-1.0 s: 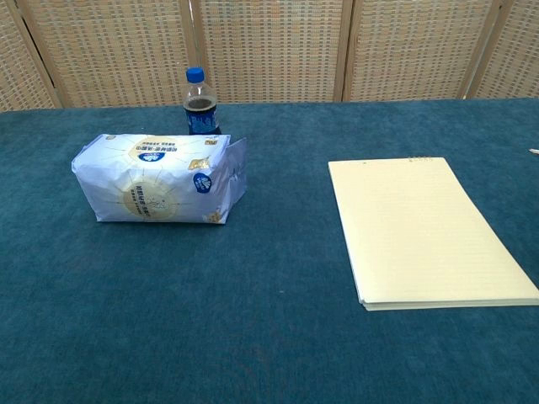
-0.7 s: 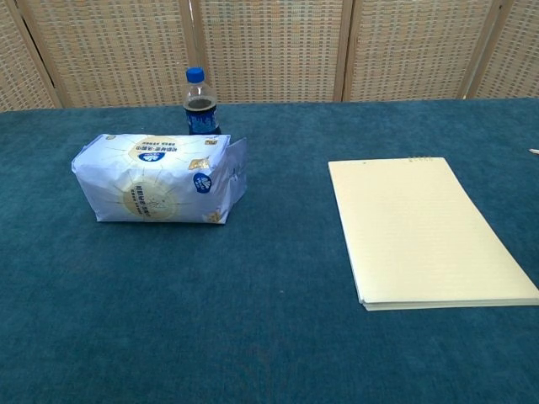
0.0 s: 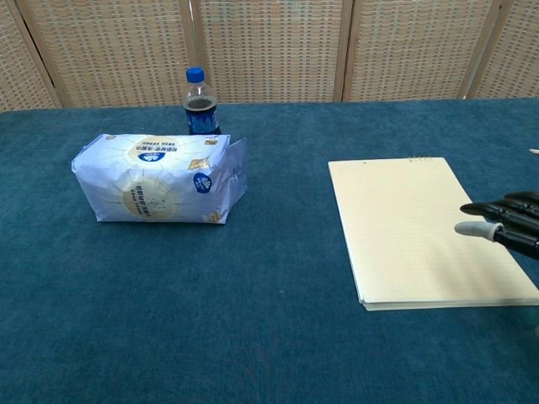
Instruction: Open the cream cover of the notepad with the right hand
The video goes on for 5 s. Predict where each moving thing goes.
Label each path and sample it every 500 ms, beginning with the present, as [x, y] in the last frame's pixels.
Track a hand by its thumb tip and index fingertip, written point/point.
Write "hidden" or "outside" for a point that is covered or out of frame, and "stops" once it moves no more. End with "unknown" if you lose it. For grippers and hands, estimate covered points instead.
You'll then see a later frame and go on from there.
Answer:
cream-covered spiral notepad: [419, 229] [419, 229] [419, 229] [419, 229] [416, 226] [405, 210] [402, 206] [398, 203] [405, 215] [431, 255] [455, 304]
right robot hand: [536, 331]/[456, 228] [508, 321]/[439, 240] [490, 310]/[428, 242] [487, 306]/[426, 241] [481, 299]/[423, 237] [457, 261]/[409, 214] [430, 241]/[382, 192] [414, 222]/[396, 207] [437, 222]/[417, 208] [485, 231]/[457, 217] outside

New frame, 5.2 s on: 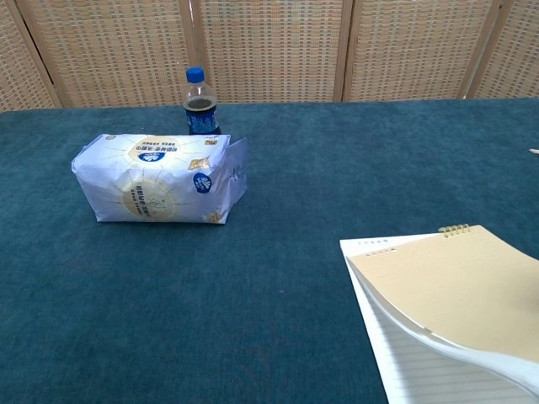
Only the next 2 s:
cream-covered spiral notepad: [463, 320] [460, 306] [450, 266] [438, 253] [428, 248]
right robot hand: outside [537, 255]/[515, 215] [477, 148]/[489, 118] [433, 123]/[437, 105] [410, 112]/[408, 99]

